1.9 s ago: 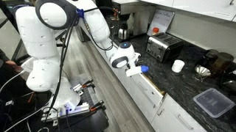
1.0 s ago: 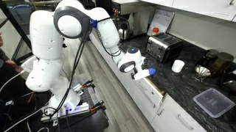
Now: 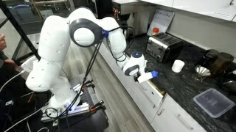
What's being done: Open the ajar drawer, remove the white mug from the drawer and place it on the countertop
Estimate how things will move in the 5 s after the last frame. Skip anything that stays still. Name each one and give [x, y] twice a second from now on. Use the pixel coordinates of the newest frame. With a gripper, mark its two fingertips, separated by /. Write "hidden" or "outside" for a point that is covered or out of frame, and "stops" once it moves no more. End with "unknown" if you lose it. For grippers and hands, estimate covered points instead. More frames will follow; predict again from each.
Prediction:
white-fronted wooden drawer: [158, 81] [158, 81] [156, 82] [153, 83] [149, 85] [145, 87] [142, 89] [139, 90] stops
white mug: hidden hidden hidden hidden [144, 77] [142, 78] [139, 80] [137, 81] stops
gripper: [147, 78]/[139, 82] [146, 79]/[138, 83] [144, 80]/[136, 84] [141, 82]/[132, 85] [136, 83]/[128, 86] [132, 84]/[123, 87] [129, 86]/[120, 88] [126, 87]/[116, 88] [127, 86]/[117, 87] [133, 79]/[122, 80] [145, 75]/[134, 74]

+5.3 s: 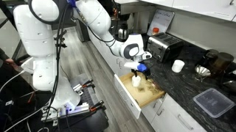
gripper: [147, 79]/[137, 77] [144, 81]/[137, 77] [144, 80]/[137, 76] [143, 80]/[136, 76] [143, 81]/[135, 78] [143, 83]/[135, 80] [143, 83]/[135, 80] [143, 83]/[135, 79] [142, 83]/[134, 79] [144, 85]/[136, 81] [143, 86]/[139, 83]

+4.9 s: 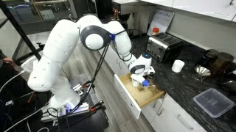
white mug: [136, 81] [137, 81] [136, 80] [135, 76] [134, 74] [136, 71] [140, 69] [145, 68] [145, 68] [151, 68] [157, 67]
gripper: [144, 86]/[138, 83] [141, 85]/[140, 84] [140, 83]/[139, 83] [139, 80]/[139, 79] [138, 77]/[137, 77] [139, 75]/[138, 74] [145, 73]/[144, 72] [150, 72]/[149, 72] [150, 72]/[149, 72] [155, 72]/[154, 72] [162, 70]/[161, 70]

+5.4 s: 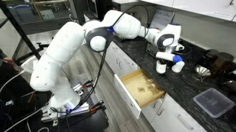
gripper: [166, 70]/[165, 70] [167, 72]/[166, 72] [168, 73]/[167, 72] [167, 73]/[167, 73] [167, 74]/[166, 73] [168, 74]/[165, 73] [172, 71]/[163, 68] [174, 65]/[164, 62] [175, 57]/[163, 55] [175, 51]/[163, 49] [173, 46]/[161, 44]

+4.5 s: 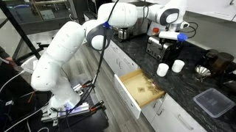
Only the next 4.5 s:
gripper: [175, 51]/[163, 49] [173, 46]/[161, 45] [172, 47]/[160, 45] [172, 40]/[159, 39] [164, 31]/[151, 30] [156, 34]/[144, 31] [149, 37]/[137, 34] [143, 38]/[131, 34] [137, 38]/[125, 34] [134, 38]/[122, 35]

